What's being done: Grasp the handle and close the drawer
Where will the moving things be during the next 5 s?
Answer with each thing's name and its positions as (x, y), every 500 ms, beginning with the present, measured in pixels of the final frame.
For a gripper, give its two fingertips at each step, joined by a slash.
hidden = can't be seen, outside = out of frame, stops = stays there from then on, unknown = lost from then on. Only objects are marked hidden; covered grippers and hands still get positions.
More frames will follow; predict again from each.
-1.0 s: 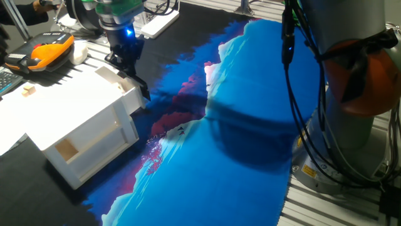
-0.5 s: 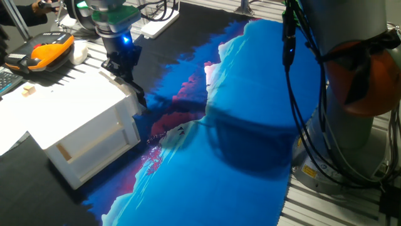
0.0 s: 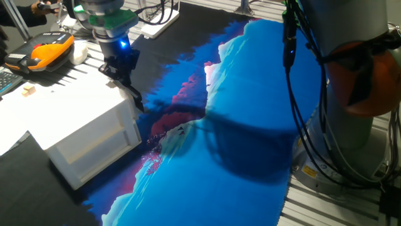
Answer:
white drawer with black handle: (82, 118) (81, 120) (80, 120) (79, 122) (78, 124) stops
gripper: (125, 83)/(127, 82) (124, 87)/(125, 86) (122, 85)/(123, 84) (121, 87)/(123, 86) (120, 90)/(122, 89) (120, 90)/(121, 89) (119, 91)/(122, 89) stops

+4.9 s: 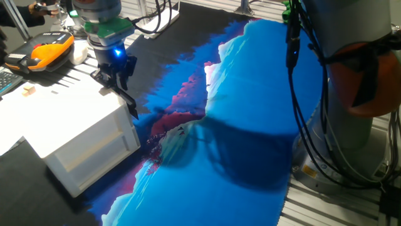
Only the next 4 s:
gripper: (118, 91)/(122, 89) (117, 89)/(122, 86) (118, 82)/(121, 80) (120, 74)/(120, 74) (124, 62)/(124, 62) (127, 60)/(127, 60) stops

